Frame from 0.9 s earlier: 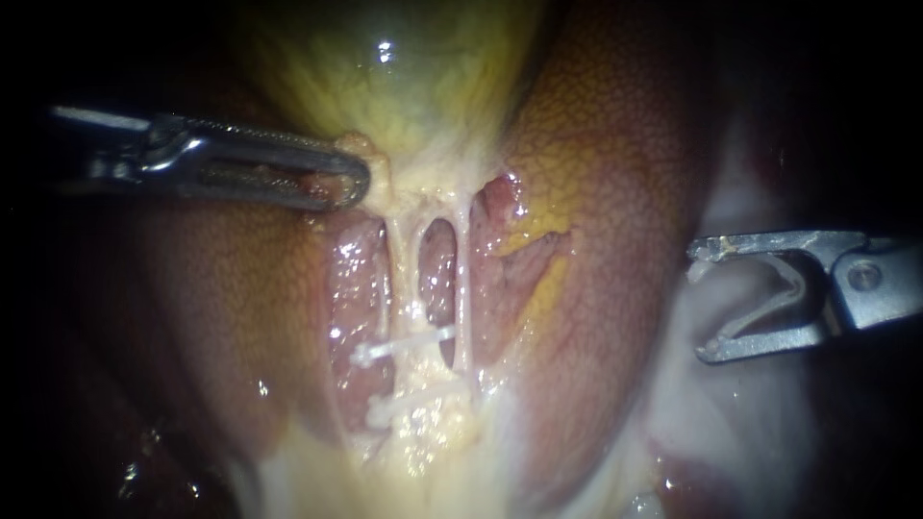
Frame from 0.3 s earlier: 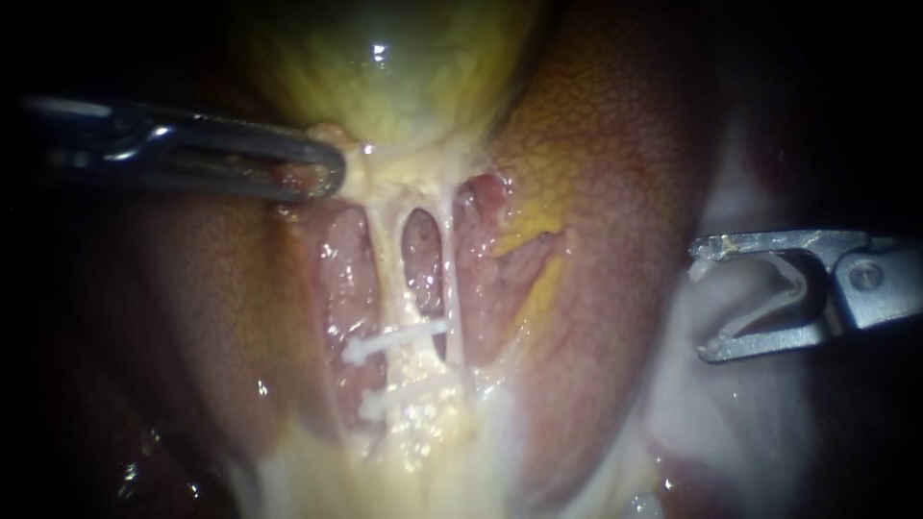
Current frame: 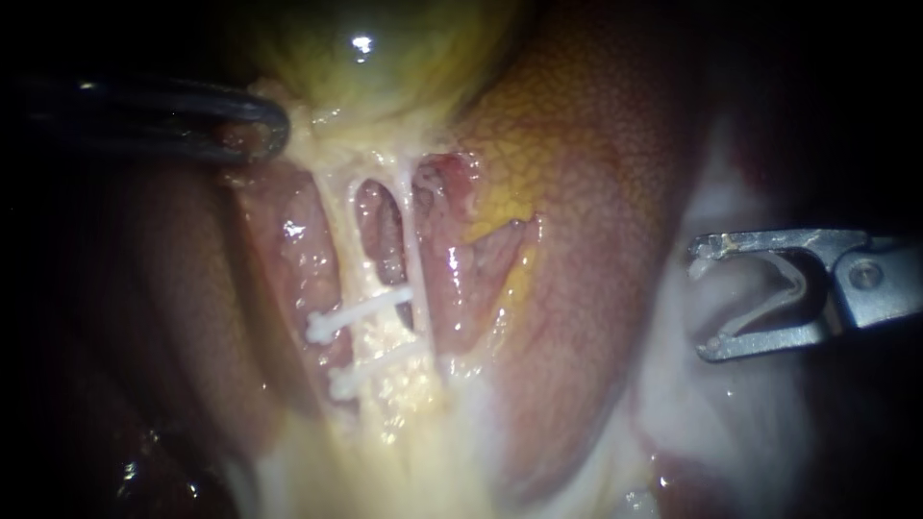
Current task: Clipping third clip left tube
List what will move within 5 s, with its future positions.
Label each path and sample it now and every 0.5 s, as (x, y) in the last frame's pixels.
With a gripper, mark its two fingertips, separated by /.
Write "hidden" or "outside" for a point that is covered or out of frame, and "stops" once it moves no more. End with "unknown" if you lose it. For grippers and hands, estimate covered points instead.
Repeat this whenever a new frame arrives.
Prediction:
white surgical clip: (748, 300) (723, 297) (649, 289) (577, 281) (501, 259) (454, 261) (422, 266) (382, 272) (356, 262) (346, 242) (340, 231)
left gripper: (288, 127)/(280, 143) (288, 127)/(280, 143) (291, 130)/(282, 146) (293, 133)/(284, 148) (299, 139)/(290, 153) (301, 139)/(292, 154) stops
right gripper: (689, 247)/(698, 352) (663, 245)/(672, 352) (588, 238)/(600, 348) (512, 232)/(528, 342) (443, 213)/(451, 316) (400, 217)/(405, 319) (374, 224)/(374, 325) (324, 234)/(334, 334) (289, 237)/(302, 317) (277, 236)/(284, 284) (270, 235)/(273, 264)

